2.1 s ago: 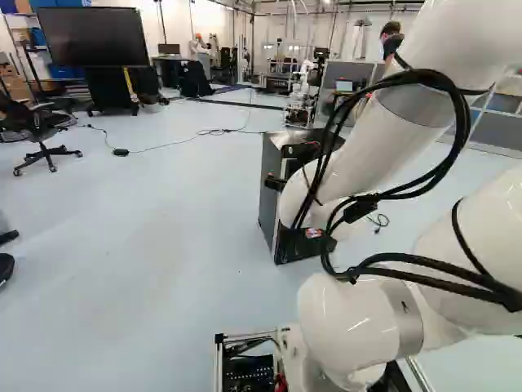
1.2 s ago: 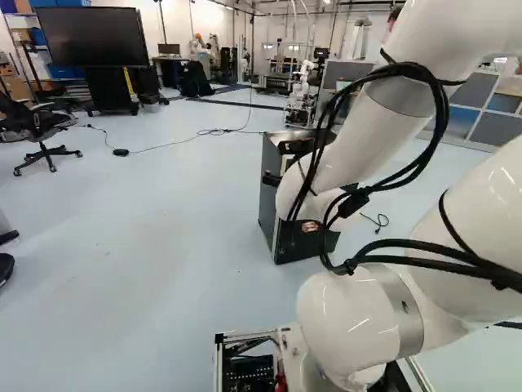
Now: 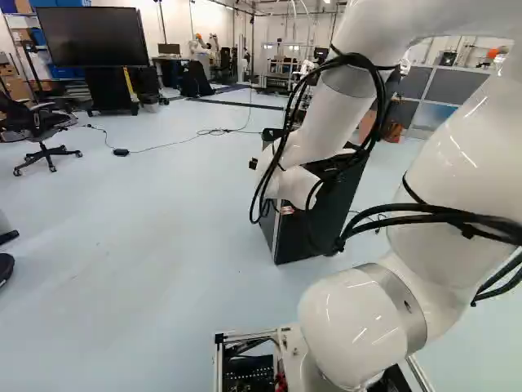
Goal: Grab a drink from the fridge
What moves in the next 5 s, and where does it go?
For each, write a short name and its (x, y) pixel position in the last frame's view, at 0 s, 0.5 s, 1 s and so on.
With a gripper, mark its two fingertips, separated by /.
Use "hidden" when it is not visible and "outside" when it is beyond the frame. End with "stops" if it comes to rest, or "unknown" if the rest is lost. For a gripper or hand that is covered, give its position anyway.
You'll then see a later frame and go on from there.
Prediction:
robot's right gripper: (256, 161)/(289, 163) (252, 162)/(284, 166) (253, 164)/(285, 169) (264, 167)/(296, 174) (275, 169)/(306, 178) (281, 171)/(311, 181) (278, 168)/(307, 179) (278, 165)/(305, 176) (280, 164)/(306, 176) (283, 164)/(309, 176) (285, 163)/(311, 176)

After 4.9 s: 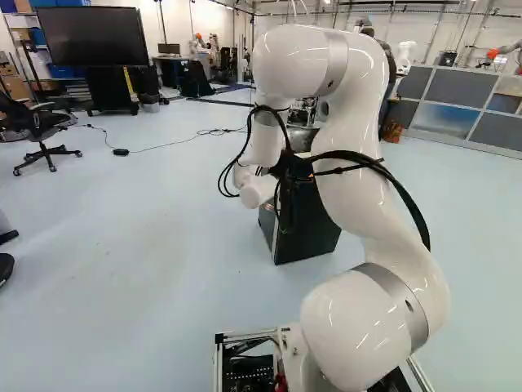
black mini fridge door: (316, 208) (316, 208) (318, 210) (327, 222) (334, 228) (336, 229) (335, 229) (336, 230) (340, 231) (350, 233) (361, 234)
robot's right gripper: (285, 163)/(311, 176) (288, 163)/(314, 176) (294, 166)/(321, 179) (308, 174)/(335, 190) (321, 184)/(351, 202) (333, 192)/(365, 212) (334, 192)/(366, 212) (337, 189)/(369, 209) (344, 188)/(375, 209) (360, 189)/(389, 212) (378, 191)/(405, 217)

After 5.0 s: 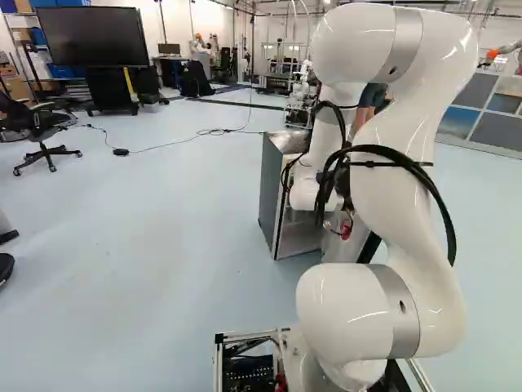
black mini fridge door: (361, 234) (370, 233) (379, 232) (386, 230) (390, 228) stops
robot's right gripper: (378, 191)/(405, 217) (396, 193)/(420, 222) (414, 196)/(436, 226) (429, 195)/(447, 225) (441, 194)/(455, 225) (432, 192)/(452, 222) (409, 184)/(438, 210) (382, 177)/(416, 198) (358, 175)/(392, 189) (337, 177)/(369, 187) (318, 180)/(349, 187)

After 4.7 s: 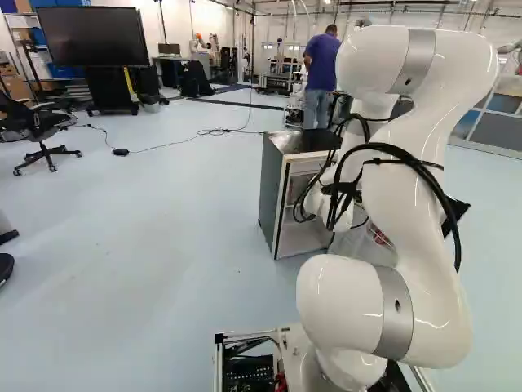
robot's right gripper: (329, 178)/(360, 186) (312, 182)/(341, 187) (303, 188)/(332, 192) (302, 194)/(330, 198) (303, 197)/(330, 201) (304, 197)/(330, 202) (304, 198)/(329, 202) (304, 198)/(328, 201) (305, 197)/(329, 201) (306, 191)/(330, 195) (306, 191)/(330, 194)

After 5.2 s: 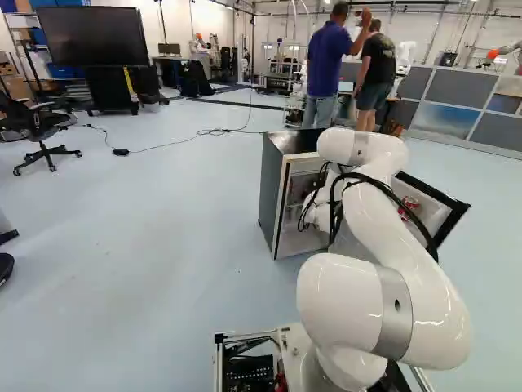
robot's right gripper: (306, 191)/(329, 195) (306, 192)/(329, 196) (307, 192)/(329, 195) (309, 192)/(331, 195) (309, 193)/(330, 196) (308, 192)/(330, 195) (308, 193)/(328, 196) (308, 188)/(328, 191) (308, 187)/(328, 189) (309, 186)/(328, 189) (315, 186)/(322, 187)

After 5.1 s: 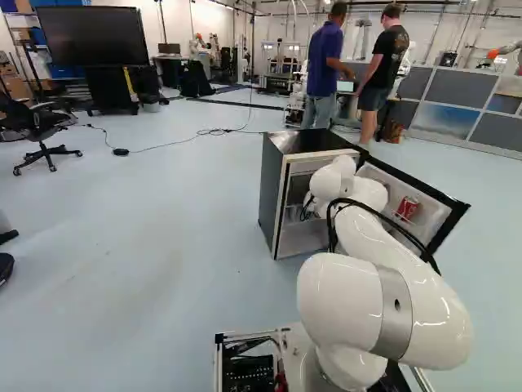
robot's right gripper: (315, 185)/(322, 186) (315, 185)/(322, 186) (315, 188)/(323, 188) (315, 189)/(323, 190) (313, 194)/(321, 195) (310, 196)/(318, 197) (308, 196)/(317, 197) (306, 196)/(316, 197) (306, 191)/(315, 192) (306, 185)/(316, 186) (308, 177)/(319, 178)

